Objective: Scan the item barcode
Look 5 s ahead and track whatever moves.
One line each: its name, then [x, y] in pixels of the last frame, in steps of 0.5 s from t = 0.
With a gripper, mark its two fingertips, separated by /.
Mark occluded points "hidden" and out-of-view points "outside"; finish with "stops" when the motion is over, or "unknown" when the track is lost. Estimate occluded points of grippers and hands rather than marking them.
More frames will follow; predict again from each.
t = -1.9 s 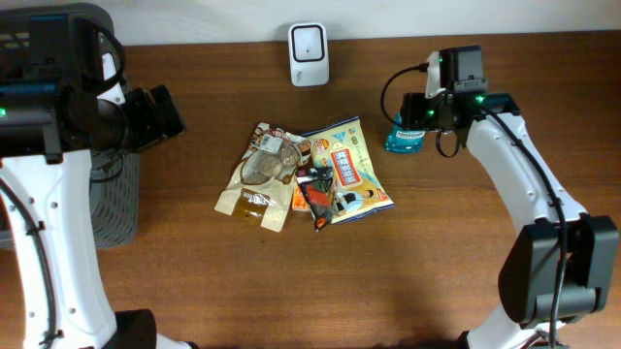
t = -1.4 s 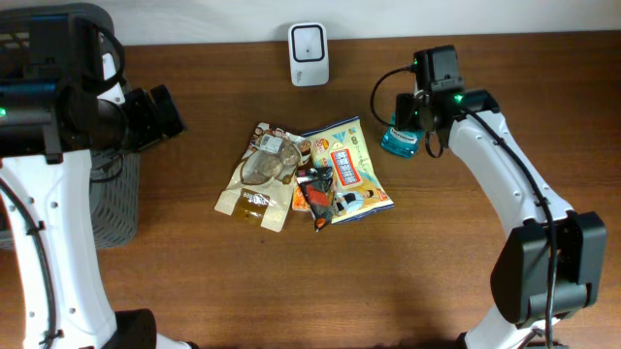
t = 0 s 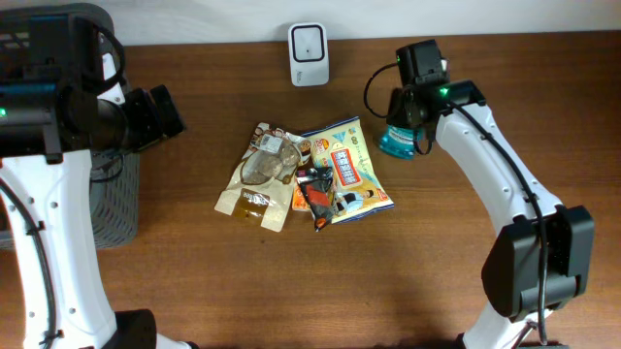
blue mouthwash bottle: [400, 135] [360, 90] [320, 45] [351, 41] [434, 61] [612, 134] [617, 172] hidden hidden [617, 172] [617, 172]
right gripper: [392, 110]/[400, 127] [370, 77]/[374, 95] [348, 45]/[349, 63] [381, 38]/[382, 55] [456, 47]/[460, 64] [604, 85]/[615, 103] outside [508, 45]/[508, 62] [435, 96]/[442, 110] [335, 167]/[351, 174] [318, 165]/[334, 171]

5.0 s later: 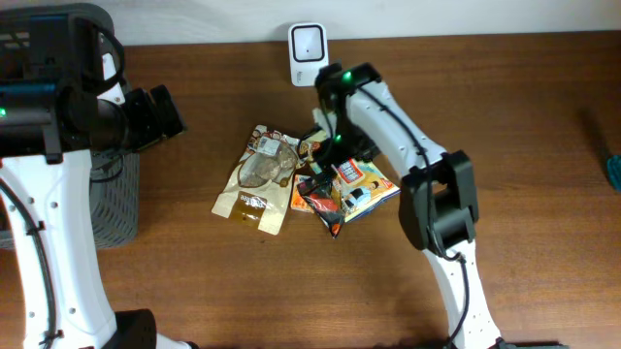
yellow bag with blue edges: [349, 172] [357, 168] [339, 143] [326, 113] [334, 57] [329, 57] [497, 104] [552, 120] [568, 126] [580, 130] [578, 127]
right gripper: [318, 165]/[334, 171] [347, 174]/[363, 176] [335, 150]/[344, 154] [324, 120]/[328, 126] [318, 68]/[321, 79] [307, 71]/[312, 82] [488, 81]/[495, 91] [535, 98]/[545, 109] [538, 118]/[549, 129] [530, 118]/[546, 131] [376, 98]/[389, 118]

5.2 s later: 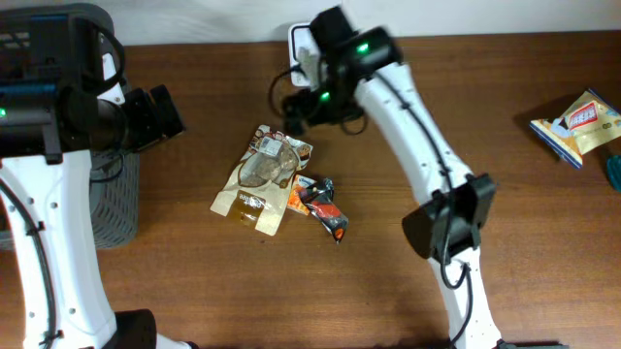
black and red packet: [325, 207] [327, 208] [328, 208] [328, 208] [335, 210] [333, 181] [327, 168] [327, 170] [320, 172] [340, 136] [310, 73]
beige and brown pouch: [262, 179] [262, 179] [252, 177] [241, 175] [235, 174] stops
right gripper: [286, 105]/[293, 130] [287, 157]/[307, 163] [297, 178]/[319, 179] [307, 199]/[332, 194] [325, 215]/[342, 207] [322, 181]/[332, 183] [316, 165]/[323, 173] [318, 168]/[324, 175] [319, 169]/[327, 176] [338, 130]/[343, 139] [311, 70]/[316, 79]

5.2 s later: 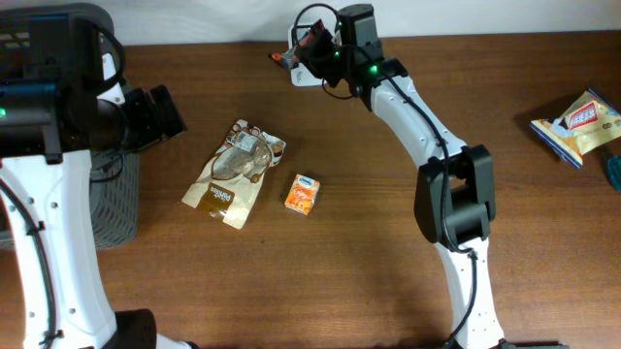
black and red packet: [298, 47] [296, 41] [300, 31] [391, 39] [560, 78] [611, 130] [604, 154] stops
small orange tissue pack: [302, 195] [302, 195] [302, 195] [302, 195] [302, 195] [302, 195] [302, 195] [302, 195] [302, 202] [307, 216] [316, 229]
right gripper: [301, 46]/[305, 55] [297, 39]/[301, 49] [302, 28]/[305, 39] [388, 36]/[391, 47] [550, 74]/[556, 86] [604, 114]/[615, 128] [504, 114]/[529, 128] [337, 132]/[359, 148] [301, 172]/[320, 180] [310, 198]/[329, 199] [314, 212]/[325, 214]

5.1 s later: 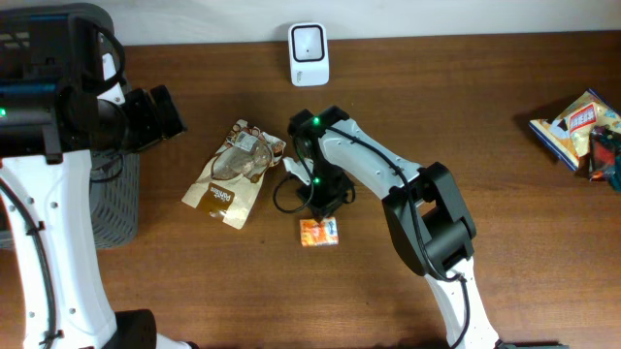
small orange tissue pack: [318, 232] [320, 212] [323, 192] [339, 73] hidden hidden [592, 140] stops
beige and brown pouch: [235, 174] [235, 174] [235, 174] [235, 174] [235, 174] [235, 174] [235, 174] [235, 174] [235, 174] [247, 172] [262, 169]
right gripper: [314, 215]/[324, 217] [318, 198]/[328, 202] [321, 181]/[331, 187] [342, 69]/[345, 82] [312, 50]/[322, 50] [408, 75]/[419, 78] [537, 106]/[548, 118] [494, 115]/[514, 128] [338, 110]/[370, 118] [310, 117]/[337, 126] [313, 127]/[331, 137]

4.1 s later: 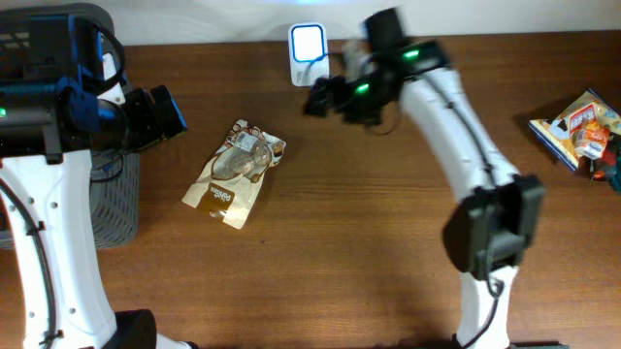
beige and brown pouch: [235, 174] [250, 171] [265, 169] [297, 162] [329, 169] [348, 174] [353, 173] [364, 169] [369, 163] [373, 156] [389, 136]
right gripper: [307, 109]/[342, 116] [310, 119]/[335, 128] [314, 129]/[329, 139] [337, 134]/[343, 146] [365, 129]/[372, 143] [362, 145]/[382, 159] [333, 173]/[372, 187] [348, 183]/[380, 193] [323, 185]/[340, 202] [343, 184]/[355, 201] [356, 158]/[365, 171]

